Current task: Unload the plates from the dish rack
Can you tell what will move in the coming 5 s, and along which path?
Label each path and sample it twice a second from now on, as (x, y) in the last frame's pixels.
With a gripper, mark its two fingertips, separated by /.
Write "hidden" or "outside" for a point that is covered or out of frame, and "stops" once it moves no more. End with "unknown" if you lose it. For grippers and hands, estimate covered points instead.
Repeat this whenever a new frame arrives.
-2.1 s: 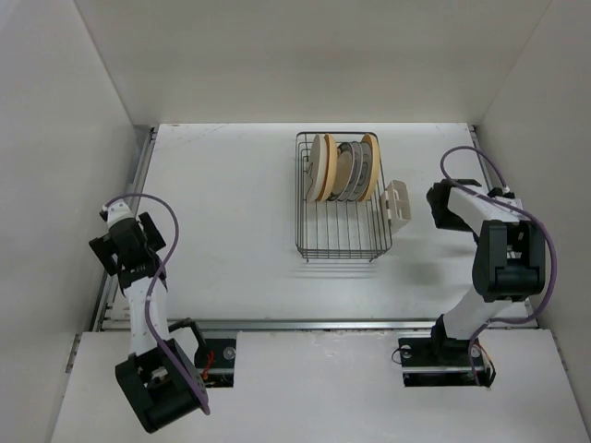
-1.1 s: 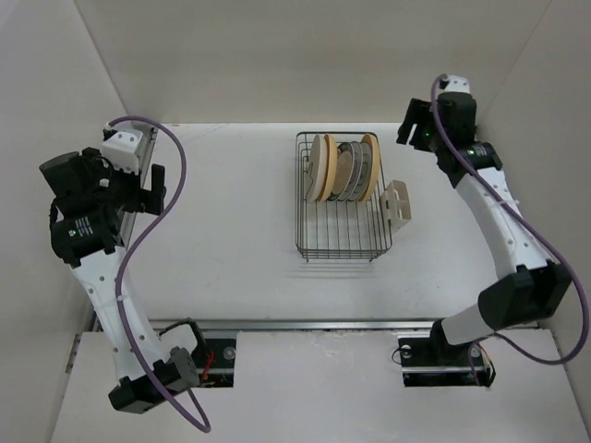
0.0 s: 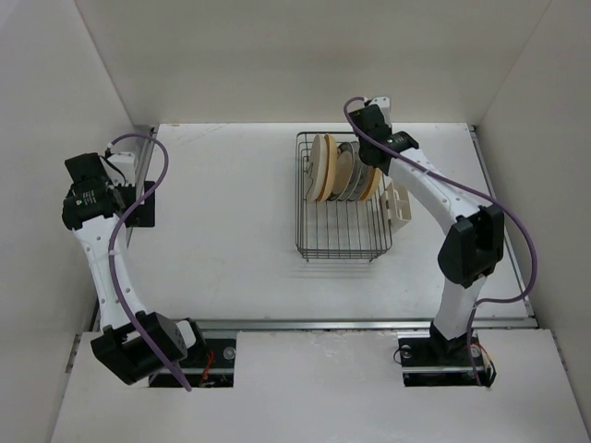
wire dish rack: (344, 196) (344, 196) (344, 196) (344, 196) (344, 196) (344, 196) (344, 196) (348, 197) (357, 197) (367, 195) (368, 195)
yellow plate: (368, 168) (368, 168) (366, 168) (366, 168) (368, 168) (368, 168) (368, 168) (375, 168) (386, 167) (394, 165) (408, 145)
white plate with thin dark rim: (359, 172) (358, 172) (356, 172) (357, 172) (358, 172) (358, 172) (359, 172) (365, 172) (376, 171) (385, 170) (386, 171)
white plate with thin dark rim: (350, 172) (350, 172) (350, 172) (350, 172) (350, 172) (350, 172) (350, 172) (355, 172) (366, 171) (375, 170) (376, 171)
plate with green lettered rim: (343, 171) (343, 171) (343, 171) (343, 171) (343, 171) (343, 171) (343, 171) (347, 171) (358, 171) (367, 170) (368, 170)
yellow plate: (326, 168) (326, 168) (326, 168) (326, 168) (326, 168) (326, 168) (326, 168) (332, 168) (342, 168) (352, 166) (354, 166)
cream plate: (317, 168) (317, 168) (317, 168) (317, 168) (317, 168) (317, 168) (317, 168) (322, 168) (332, 167) (342, 165) (344, 165)
robot's right gripper: (378, 154)/(385, 153) (377, 148)/(381, 147) (376, 155)/(382, 154) (374, 147)/(390, 146) (368, 147)/(379, 146) (374, 151)/(381, 150) (384, 155)/(384, 155) (390, 150)/(391, 149) (402, 136)/(403, 136) (414, 143)/(415, 142) (421, 129)/(422, 129)

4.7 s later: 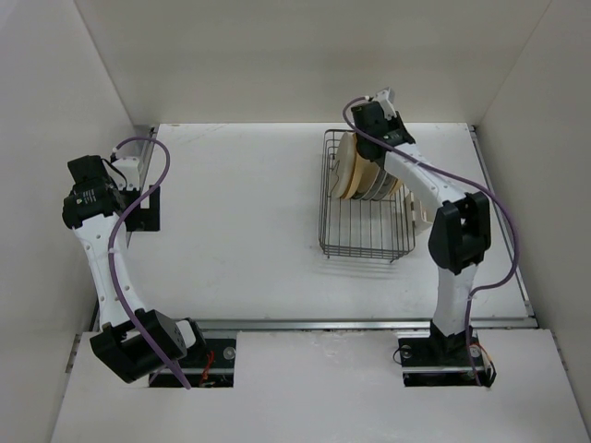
yellow plate: (394, 164) (418, 131) (414, 97) (324, 113) (253, 190) (241, 225) stops
white plate with thin dark rim: (386, 171) (386, 171) (386, 171) (387, 171) (388, 171) (388, 171) (388, 171) (388, 171) (388, 171) (394, 162) (412, 136)
robot's left gripper: (116, 225)/(156, 225) (116, 225)/(156, 225) (119, 225)/(159, 225) (143, 224)/(178, 227) (145, 213)/(179, 214) (160, 227)/(190, 227) (156, 227)/(187, 227) (150, 226)/(183, 226) (147, 228)/(180, 227) stops
robot's right gripper: (414, 140)/(415, 140) (431, 121)/(432, 121) (438, 99)/(439, 99) (359, 83)/(360, 83) (262, 184)/(263, 183) (256, 211)/(268, 207) (277, 144)/(304, 139) (392, 161)/(403, 164) (398, 169)/(403, 170) (407, 164)/(407, 164) (435, 136)/(435, 136)

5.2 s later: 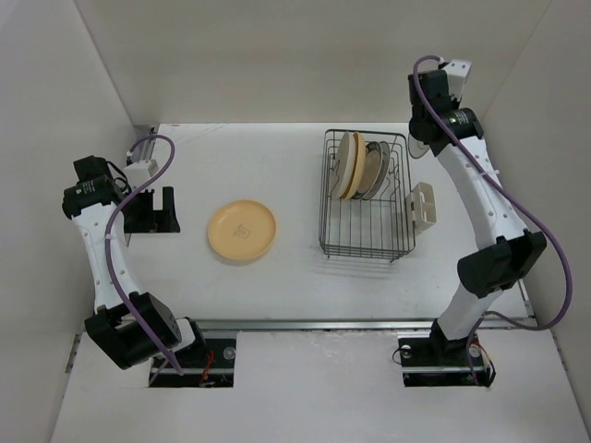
white plate with thin dark rim: (421, 124) (305, 95) (260, 150) (252, 161) (253, 165) stops
robot's left gripper: (145, 229)/(179, 229) (153, 227)/(186, 226) (158, 235)/(189, 232) (158, 236)/(188, 232) (157, 236)/(188, 232) (153, 226)/(185, 224) (154, 225)/(187, 224) (155, 233)/(188, 232) stops
robot's right gripper: (442, 125)/(442, 125) (344, 93)/(344, 93) (275, 164)/(275, 164) (268, 167)/(270, 169) (265, 171)/(275, 182) (260, 158)/(279, 166) (392, 120)/(409, 126) (391, 156)/(404, 159) (399, 148)/(412, 151) (387, 161)/(396, 163) (392, 162)/(393, 162)

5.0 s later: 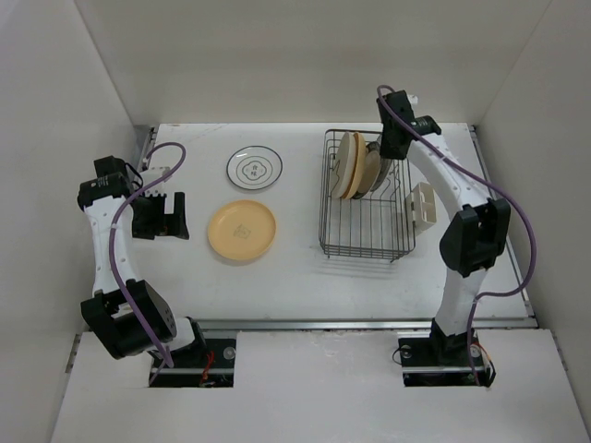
white plate with thin dark rim: (380, 163) (372, 136) (293, 165) (251, 183) (247, 174) (242, 157) (244, 159) (254, 165) stops
plate with green lettered rim: (368, 170) (368, 170) (368, 170) (368, 170) (368, 170) (368, 170) (368, 170) (368, 170) (368, 170) (369, 168) (374, 157)
robot's left gripper: (155, 236)/(189, 236) (160, 231)/(192, 230) (210, 192)/(227, 193) (225, 195)/(234, 194) (232, 191)/(233, 191) (230, 167)/(232, 166) (232, 173)/(238, 167) (227, 186)/(244, 183) (210, 180)/(232, 180) (201, 182)/(225, 183) (198, 180)/(223, 183)
robot's right gripper: (395, 155)/(395, 155) (431, 110)/(432, 110) (298, 142)/(298, 142) (267, 172)/(267, 172) (260, 170)/(268, 167) (289, 129)/(310, 128) (309, 111)/(333, 110) (314, 113)/(340, 112) (375, 128)/(396, 135) (378, 164)/(381, 165) (388, 147)/(389, 147)

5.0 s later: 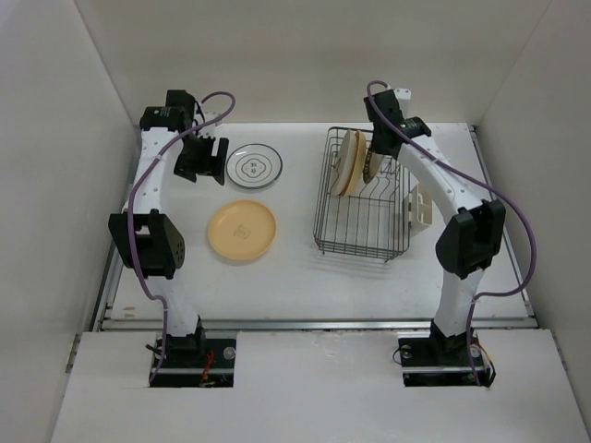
plate with green lettered rim: (374, 157) (368, 114) (273, 156) (259, 165) (240, 141) (251, 164) stops
yellow plate: (354, 163) (354, 163) (354, 163) (354, 163) (354, 163) (354, 163) (354, 163) (354, 163) (359, 155) (370, 142) (334, 136)
robot's left gripper: (198, 180)/(223, 183) (223, 177)/(246, 180) (239, 177)/(257, 176) (247, 171)/(249, 171) (224, 146)/(225, 144) (237, 169)/(240, 167) (224, 185)/(244, 176) (212, 172)/(236, 167) (201, 166)/(227, 166) (199, 170)/(225, 170) (194, 176)/(221, 175)
robot's right gripper: (388, 147)/(389, 147) (383, 110)/(384, 110) (278, 162)/(278, 162) (276, 161)/(279, 160) (289, 133)/(313, 132) (313, 118)/(341, 118) (339, 120)/(368, 124) (355, 147)/(370, 150) (365, 161)/(370, 162) (382, 134)/(387, 134) (373, 114)/(378, 114)

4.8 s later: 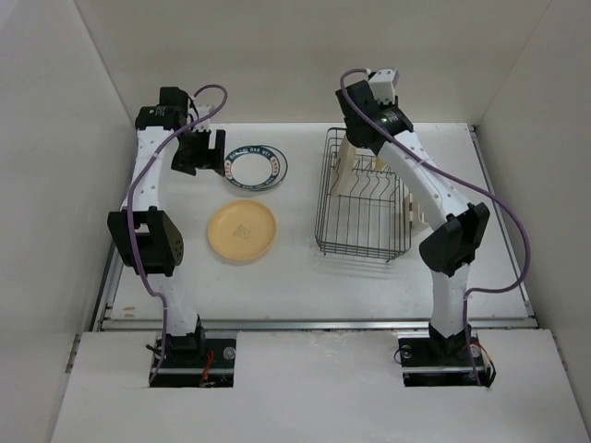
yellow plate: (382, 136) (252, 136) (237, 223) (237, 228) stops
cream plate: (344, 162) (344, 162) (344, 162) (344, 162) (334, 159) (287, 153) (258, 150) stops
robot's left gripper: (198, 173)/(224, 174) (161, 183)/(187, 175) (151, 188)/(178, 178) (152, 188)/(178, 178) (149, 195)/(176, 186) (149, 197)/(177, 188) (158, 195)/(186, 188) (224, 154)/(244, 177) (241, 152)/(252, 178) (244, 156)/(253, 182) (246, 149)/(253, 171)
robot's right gripper: (394, 127)/(399, 127) (271, 130)/(276, 128) (246, 213)/(258, 209) (270, 198)/(294, 185) (351, 134)/(383, 135) (344, 162)/(374, 162) (337, 145)/(369, 145) (329, 141)/(360, 141) (332, 151)/(363, 149) (335, 151)/(366, 149) (335, 149)/(366, 146)

